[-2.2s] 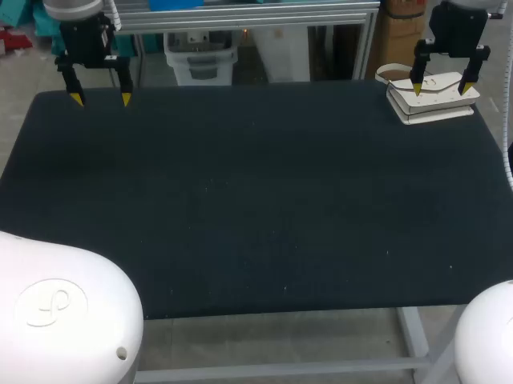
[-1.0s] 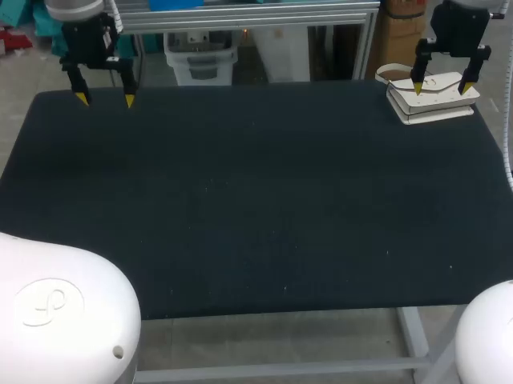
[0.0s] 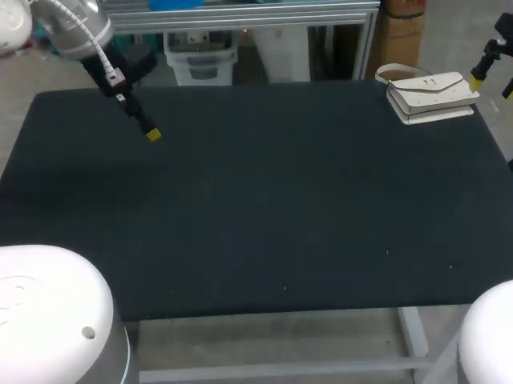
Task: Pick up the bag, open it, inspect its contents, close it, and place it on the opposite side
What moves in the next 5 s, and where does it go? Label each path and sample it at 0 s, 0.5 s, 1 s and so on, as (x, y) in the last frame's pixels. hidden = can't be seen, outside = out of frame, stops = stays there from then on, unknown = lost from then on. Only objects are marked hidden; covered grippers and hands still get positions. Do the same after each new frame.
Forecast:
white handbag: (431, 96) (431, 96) (431, 96) (431, 96) (429, 96) (428, 96) (425, 96) (418, 101) (407, 115) stops
robot's left gripper: (146, 122) (144, 121) (163, 129) (172, 131) stops
robot's right gripper: (493, 91) (492, 90) (503, 87) (494, 83) (484, 82) (474, 85) (466, 92) (459, 95) (450, 110) (456, 104) (449, 110)

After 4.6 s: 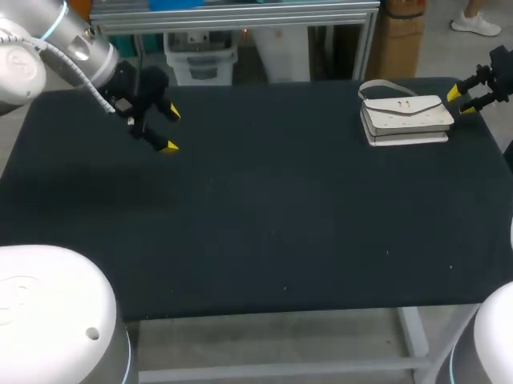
white handbag: (406, 118) (406, 118) (389, 127) (372, 136) (367, 142) (366, 143) (356, 152) (337, 161) (326, 170) (318, 178) (315, 180)
robot's right gripper: (458, 104) (447, 111) (434, 114) (411, 124) (405, 130) (405, 130) (397, 136) (377, 145) (369, 154) (359, 169) (366, 163)

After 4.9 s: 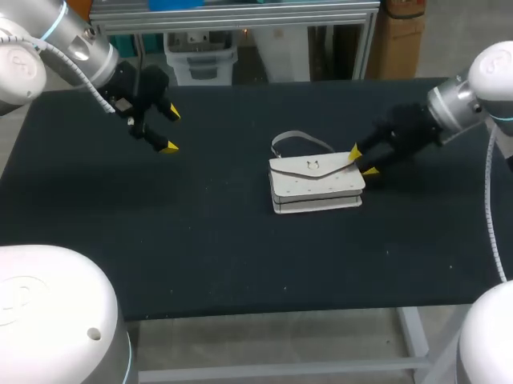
white handbag: (315, 180) (313, 180) (311, 180) (300, 178) (282, 176) (269, 175) (261, 175) stops
robot's left gripper: (172, 130) (172, 130) (172, 130) (172, 130) (172, 130) (172, 130) (172, 130) (172, 130) (174, 129) (174, 125) (184, 125)
robot's right gripper: (360, 165) (369, 166) (357, 166) (345, 175) (322, 166) (308, 167) (305, 167) (321, 161) (324, 160) (328, 160) (311, 164)

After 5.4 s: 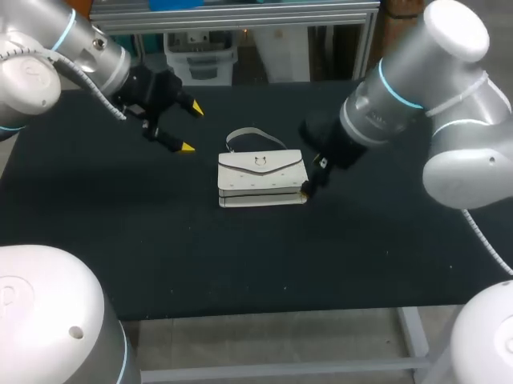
robot's left gripper: (192, 129) (197, 132) (207, 136) (211, 135) (217, 138) (220, 140) (221, 141) (222, 141) (224, 141) (226, 141) (231, 140)
robot's right gripper: (312, 174) (316, 177) (307, 184) (297, 189) (300, 183) (294, 179) (288, 177) (289, 176) (288, 176) (292, 172) (288, 180)

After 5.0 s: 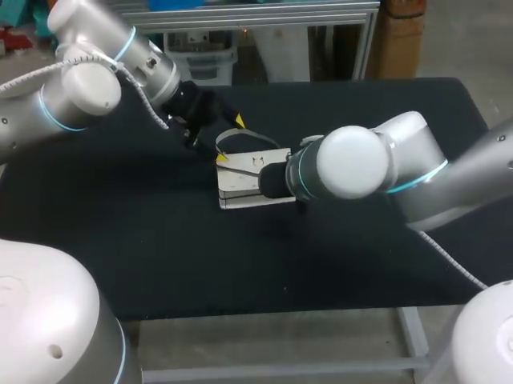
robot's left gripper: (231, 140) (232, 151) (239, 159) (242, 162) (247, 164) (246, 157) (237, 139) (233, 137) (230, 145) (240, 149) (241, 148)
robot's right gripper: (288, 180) (284, 185) (284, 183) (284, 184) (282, 185) stops

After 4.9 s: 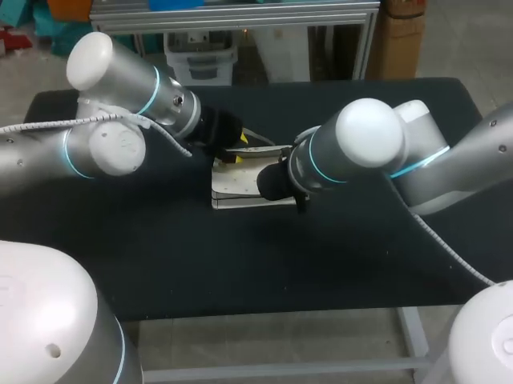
white handbag: (254, 174) (254, 174) (254, 172) (251, 167) (244, 158) (244, 149) (244, 146) (244, 149) (245, 148) (251, 148) (253, 150)
robot's left gripper: (241, 148) (242, 148) (241, 145) (237, 132) (237, 120) (233, 107) (230, 104) (228, 106) (230, 103) (237, 104) (238, 106)
robot's right gripper: (280, 186) (280, 186) (280, 186) (279, 186) (276, 178) (290, 161) (295, 146) (293, 137) (291, 134) (280, 123) (274, 130)

